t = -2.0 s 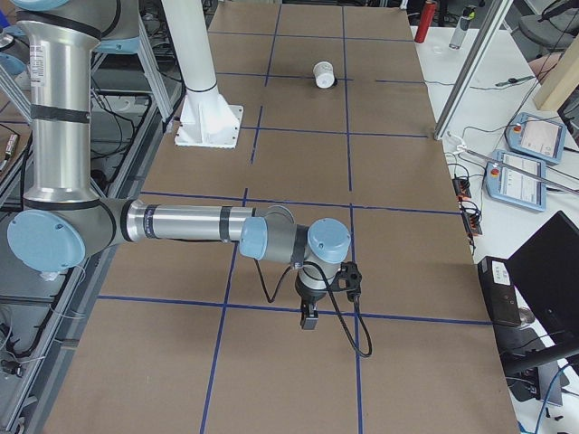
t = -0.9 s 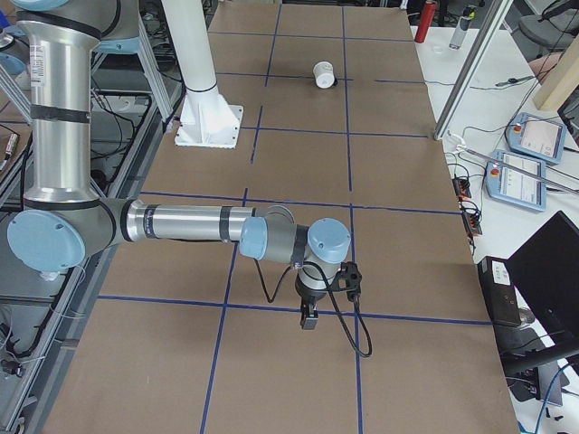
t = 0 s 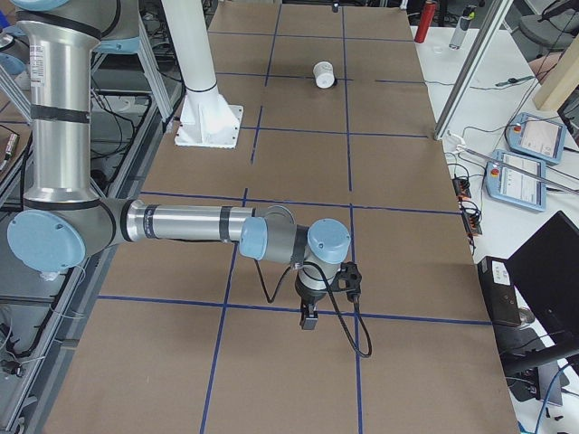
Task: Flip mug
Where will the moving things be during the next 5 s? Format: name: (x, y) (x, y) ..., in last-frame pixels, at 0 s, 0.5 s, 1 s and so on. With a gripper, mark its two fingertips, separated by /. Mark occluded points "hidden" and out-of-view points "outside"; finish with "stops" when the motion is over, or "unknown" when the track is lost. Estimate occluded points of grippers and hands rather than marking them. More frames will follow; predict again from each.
white mug: (324, 75) (324, 75) (324, 75) (324, 75) (324, 75) (324, 74) (323, 74) (324, 74) (331, 77) (335, 86) (337, 103)
right gripper: (334, 12)/(337, 10) (332, 30)/(337, 26) (330, 44)/(337, 38) (324, 53)/(332, 47) (318, 62)/(327, 55) (321, 63)/(328, 58) (324, 64)/(328, 61) (327, 66)/(330, 64) (335, 69)/(337, 68) (340, 80)/(342, 78) (341, 101)/(343, 98)

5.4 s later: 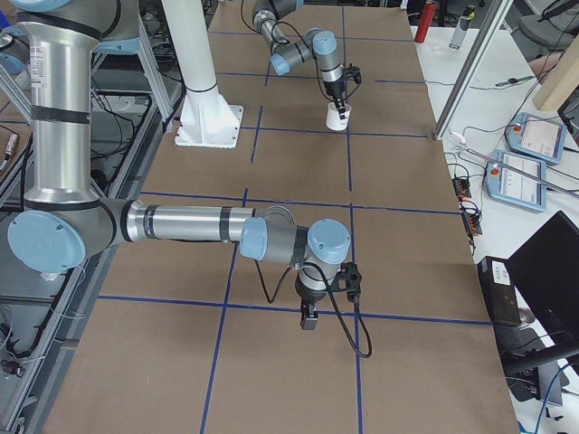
white mug: (338, 117) (329, 122) stops
right gripper: (342, 118)/(343, 115) (332, 126)/(333, 122) (331, 127)/(332, 124) (331, 128)/(332, 125) (331, 128)/(332, 125) (330, 130)/(334, 122) (336, 117)/(339, 110) (344, 88)/(347, 83) (353, 43)/(355, 39) outside outside

